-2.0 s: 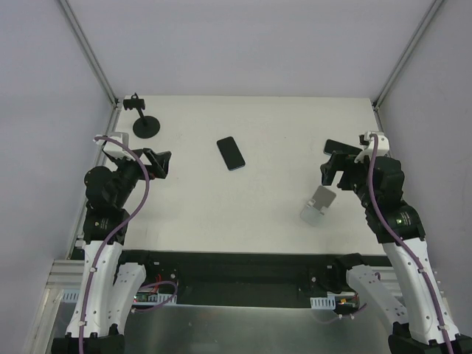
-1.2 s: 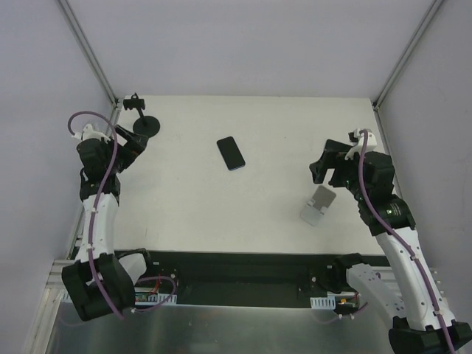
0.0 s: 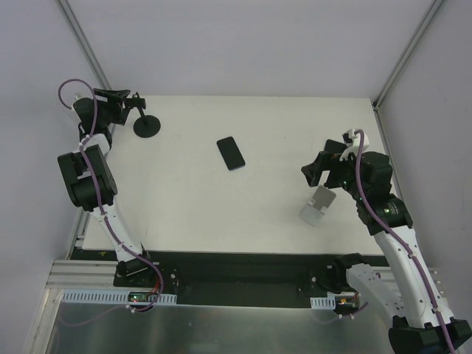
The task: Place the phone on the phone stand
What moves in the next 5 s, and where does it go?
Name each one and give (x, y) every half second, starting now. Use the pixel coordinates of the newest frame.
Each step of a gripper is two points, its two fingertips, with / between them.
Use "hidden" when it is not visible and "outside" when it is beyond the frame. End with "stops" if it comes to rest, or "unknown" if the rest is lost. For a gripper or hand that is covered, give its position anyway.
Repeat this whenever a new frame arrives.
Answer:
black round-base phone stand: (144, 119) (145, 120) (173, 158) (185, 176) (189, 181) stops
black phone with blue edge: (231, 153) (231, 153) (231, 153) (231, 153) (231, 153) (231, 153) (231, 153) (244, 167) (261, 188) (253, 196) (248, 206)
robot's left gripper: (129, 106)/(129, 90) (133, 107)/(133, 100) (159, 146)/(158, 139) (176, 168)/(174, 162) (181, 182)/(180, 164) (179, 188)/(189, 178) (183, 192)/(194, 186) (189, 188)/(198, 185) (215, 207)/(229, 207) (215, 216)/(229, 209) (217, 223)/(235, 208)
robot's right gripper: (303, 168)/(327, 165) (301, 167)/(324, 166) (268, 183)/(291, 178) (244, 172)/(267, 168) (224, 161)/(245, 155) (222, 162)/(242, 155) (225, 160)/(245, 153) (234, 167)/(250, 162) (259, 198)/(275, 193) (248, 201)/(262, 200) (245, 211)/(257, 211)

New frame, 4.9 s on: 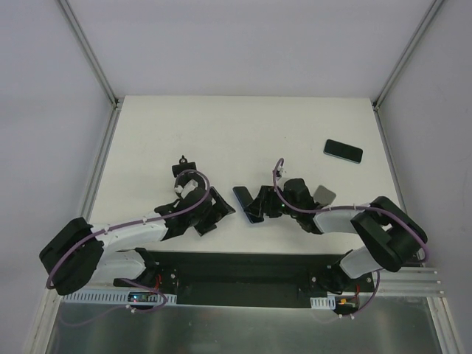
black phone with blue edge: (248, 204) (246, 215) (245, 210) (244, 219) (242, 226) (241, 233) (240, 233) (186, 213) (156, 208) (156, 212) (168, 210)
robot's left gripper: (216, 224)/(234, 210) (228, 215)/(241, 204) (240, 200)/(241, 200) (240, 200)/(241, 201) (242, 206)/(243, 207) (245, 211)/(246, 213) (245, 221)/(245, 223) (195, 194)/(196, 195) (146, 197)/(148, 198) (152, 201)/(154, 201) (163, 199)/(164, 199)
robot's right gripper: (245, 209)/(257, 209) (243, 220)/(254, 218) (248, 229)/(262, 222) (249, 235)/(254, 223) (241, 239)/(241, 239) (241, 245)/(241, 244) (240, 245)/(240, 244) (233, 219)/(246, 202) (196, 169)/(212, 158) (196, 169)/(205, 161) (197, 165)/(198, 164)

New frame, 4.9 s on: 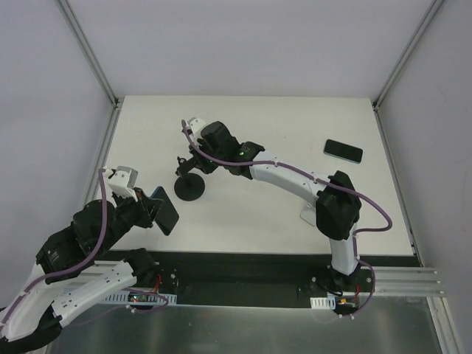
black round-base phone stand: (189, 181) (214, 197) (227, 205) (229, 209) (230, 210) (230, 208) (232, 205) (234, 203) (223, 190) (219, 194) (217, 195)
black phone with blue edge: (164, 211) (195, 206) (229, 199) (244, 205) (244, 200) (243, 198) (238, 197) hidden (227, 174) (221, 181) (220, 184)
robot's left gripper: (161, 199)/(162, 199) (194, 194)/(195, 195) (228, 187)/(228, 188) (250, 199)/(250, 200) (249, 193)/(249, 194) (245, 188)/(245, 190) (239, 188)/(239, 189) (235, 181)/(237, 182) (221, 169)/(223, 169) (214, 175)/(224, 185) (189, 163)/(213, 176)
robot's right gripper: (196, 165)/(198, 164) (225, 180)/(225, 180) (240, 189)/(240, 189) (241, 194)/(241, 193) (241, 195)/(241, 195) (241, 194)/(241, 193) (245, 191)/(245, 190) (254, 188)/(254, 187) (240, 202)/(265, 190) (241, 216)/(255, 196) (222, 187)/(240, 168)

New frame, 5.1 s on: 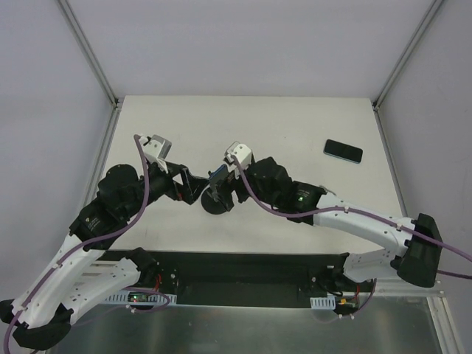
black round-base phone stand: (217, 195) (216, 194) (217, 192) (225, 180) (256, 147) (292, 115) (335, 107) (344, 109) stops
black phone with blue edge: (221, 184) (214, 181) (215, 180) (225, 165) (251, 133) hidden hidden (353, 91) stops
robot's left gripper: (185, 166)/(209, 179) (183, 173)/(207, 186) (183, 176)/(206, 190) (186, 177)/(209, 191) (190, 171)/(213, 183) (198, 169)/(221, 180) (208, 169)/(230, 181) stops
robot's right gripper: (214, 192)/(233, 172) (203, 178)/(224, 159) (206, 174)/(222, 162) (214, 163)/(231, 152) (248, 120)/(267, 116) (291, 83)/(310, 83) (344, 76)/(362, 81) (354, 76)/(370, 83) (358, 74)/(372, 84) (354, 74)/(370, 82) (347, 84)/(370, 92)

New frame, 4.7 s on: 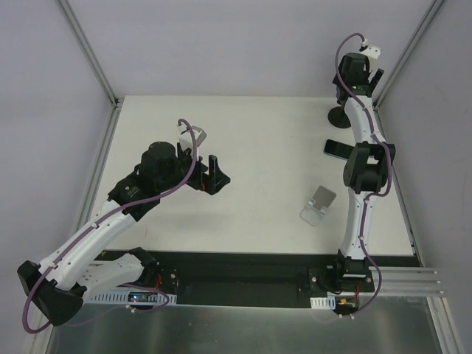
black phone with teal edge: (343, 151) (343, 151) (343, 151) (343, 151) (341, 151) (312, 151) (288, 152) stops
silver folding phone stand: (318, 205) (318, 205) (318, 205) (318, 205) (318, 205) (318, 205) (318, 205) (317, 205) (316, 204) (315, 202) (330, 180)
robot's left gripper: (208, 167)/(230, 178) (204, 166)/(225, 179) (210, 175)/(228, 191) (213, 177)/(230, 192) stops
robot's right gripper: (347, 78)/(369, 87) (357, 86)/(384, 98) (357, 148)/(374, 165) (356, 146)/(365, 158) (355, 140)/(366, 152) (321, 144)/(335, 148) (314, 139)/(337, 147) (319, 192)/(342, 207) (309, 185)/(332, 198) (311, 185)/(327, 193) (321, 172)/(337, 180)

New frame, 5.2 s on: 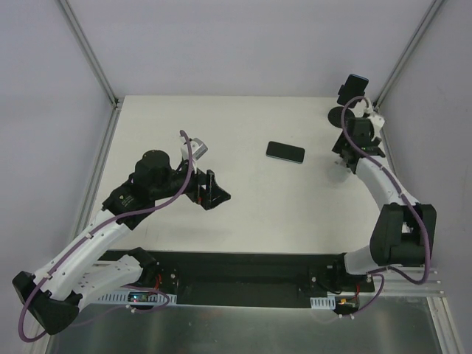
black phone with teal edge: (285, 152) (285, 152) (285, 152) (285, 152) (285, 152) (285, 152) (285, 152) (285, 152) (277, 154) stops
silver folding phone stand: (343, 164) (367, 137) stops
robot's left gripper: (213, 180)/(230, 194) (216, 181)/(233, 195) (219, 178)/(236, 190) (220, 172)/(238, 185) (229, 141)/(248, 155) (225, 153)/(244, 167) stops
robot's right gripper: (343, 148)/(359, 156) (368, 123)/(383, 131) (362, 123)/(376, 129) (365, 120)/(387, 130) (309, 118)/(329, 130) (276, 137)/(280, 140) (274, 133)/(279, 137) (282, 137)/(294, 144) (270, 159)/(289, 165) (267, 135)/(289, 135) (268, 153)/(289, 149)

